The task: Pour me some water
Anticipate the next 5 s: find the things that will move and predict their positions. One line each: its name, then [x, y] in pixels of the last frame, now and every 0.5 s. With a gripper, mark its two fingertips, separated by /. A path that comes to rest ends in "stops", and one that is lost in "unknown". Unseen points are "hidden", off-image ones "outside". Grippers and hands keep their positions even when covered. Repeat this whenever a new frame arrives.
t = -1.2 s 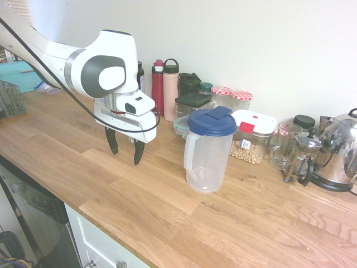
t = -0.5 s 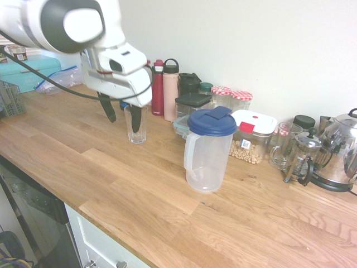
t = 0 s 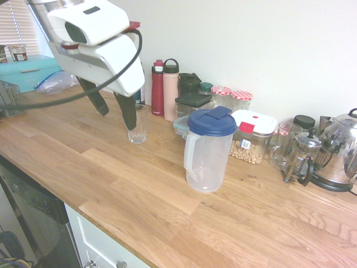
clear plastic pitcher with blue lid: [210, 149] [210, 149] [210, 149] [210, 149] [210, 149] [202, 144] [179, 130] [157, 115] [138, 108] [127, 109] [136, 118]
gripper: [135, 128]/[110, 115] [176, 159]/[147, 144] [200, 154]/[172, 144] [209, 151]/[181, 141] [204, 150]/[184, 143] [197, 148]/[188, 145] [192, 152]/[189, 151] [150, 104]/[147, 104] [121, 89]/[118, 89] [131, 90]/[128, 91] [138, 96]/[136, 97]

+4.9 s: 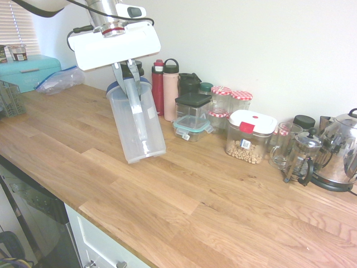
clear plastic pitcher with blue lid: [136, 119] [137, 116] [139, 117] [141, 117] [141, 111] [140, 90] [150, 96] [169, 127] [204, 149] [212, 162] [210, 166]
gripper: [137, 96]/[134, 97] [137, 90]/[135, 91] [143, 89]/[141, 90] [143, 91]/[141, 91] [142, 89]/[140, 90] [145, 63]/[142, 64] [150, 78]/[147, 77] [163, 122]/[160, 121] [194, 145]/[191, 144] [196, 162]/[194, 160] [193, 166]/[191, 164]

